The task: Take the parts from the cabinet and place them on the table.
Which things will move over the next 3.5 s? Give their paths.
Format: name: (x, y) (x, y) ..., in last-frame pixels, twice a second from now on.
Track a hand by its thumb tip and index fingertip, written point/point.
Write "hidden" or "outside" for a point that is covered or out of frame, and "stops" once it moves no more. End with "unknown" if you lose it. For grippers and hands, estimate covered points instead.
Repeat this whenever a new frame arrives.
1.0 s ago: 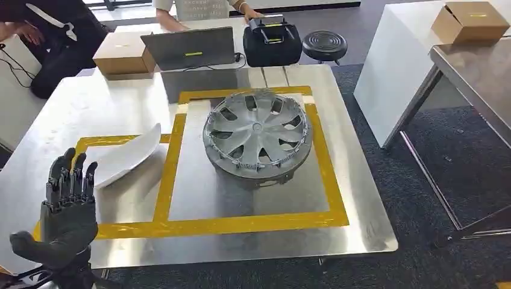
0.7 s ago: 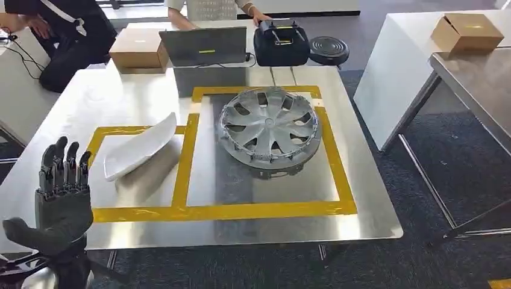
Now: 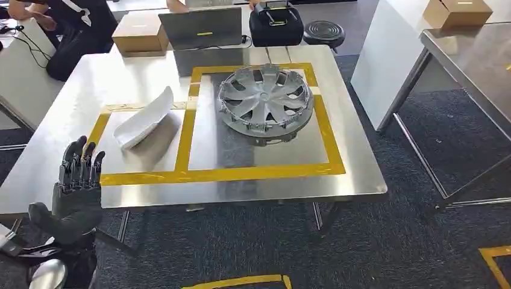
left robot hand: (34, 208)/(74, 143) (45, 200)/(85, 141) (46, 196)/(85, 137) (60, 188)/(99, 132) (76, 197)/(111, 144) (116, 214)/(138, 176) (143, 232)/(155, 208) outside

